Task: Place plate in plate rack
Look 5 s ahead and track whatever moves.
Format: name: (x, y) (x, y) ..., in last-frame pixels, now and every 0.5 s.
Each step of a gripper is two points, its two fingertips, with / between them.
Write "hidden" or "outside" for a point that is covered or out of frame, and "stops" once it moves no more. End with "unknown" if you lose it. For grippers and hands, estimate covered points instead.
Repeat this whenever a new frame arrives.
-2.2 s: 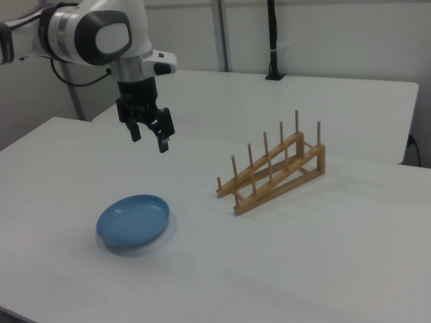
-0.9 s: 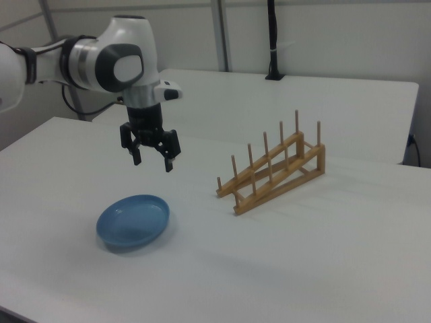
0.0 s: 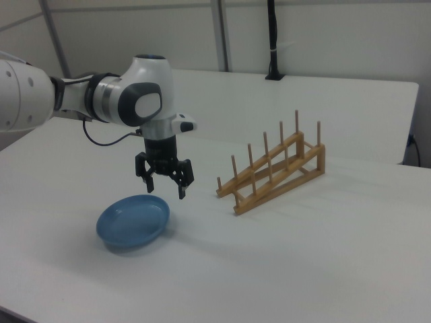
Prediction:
blue plate: (133, 221) (133, 221) (133, 221) (133, 221) (133, 221) (133, 221) (133, 221) (133, 221) (132, 221) (138, 210) (150, 186)
gripper: (182, 197)/(153, 192) (182, 205)/(152, 200) (182, 205)/(152, 200) (182, 202)/(153, 197) (182, 202)/(153, 197) (182, 202)/(153, 197) (182, 203)/(153, 198) (183, 214)/(157, 210) (176, 224)/(156, 221) (169, 220)/(162, 219) (174, 203)/(171, 202)

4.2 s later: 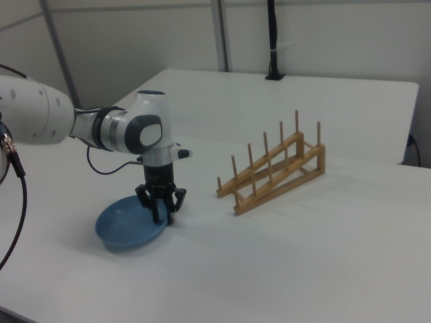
blue plate: (132, 221) (144, 198) (156, 175) (179, 151) (217, 127) (253, 103) (267, 109) (273, 117) (275, 126) (268, 133) (262, 139)
gripper: (172, 223)/(158, 221) (169, 214)/(166, 214) (180, 180)/(179, 180) (206, 137)/(204, 137) (250, 98)/(248, 98) (274, 93)/(273, 93) (292, 100)/(291, 101) (295, 107)/(294, 107) (296, 118)/(295, 118) (299, 128)/(293, 131) (299, 129)/(279, 133)

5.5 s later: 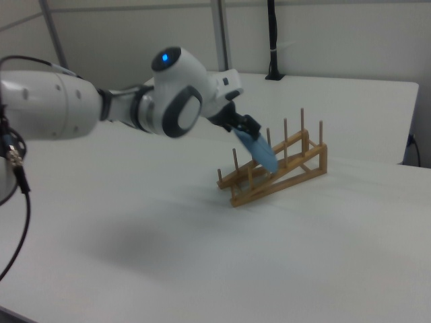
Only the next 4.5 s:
blue plate: (255, 146) (252, 150) (251, 151) (251, 151) (253, 148) (257, 143) (262, 141) (268, 140) stops
gripper: (257, 137)/(232, 130) (236, 146)/(211, 138) (231, 156)/(206, 147) (215, 164)/(191, 156) (223, 160)/(201, 149) (241, 136)/(219, 124) (260, 126)/(238, 113) (273, 121)/(251, 107) (275, 117)/(254, 102) (248, 128)/(228, 114)

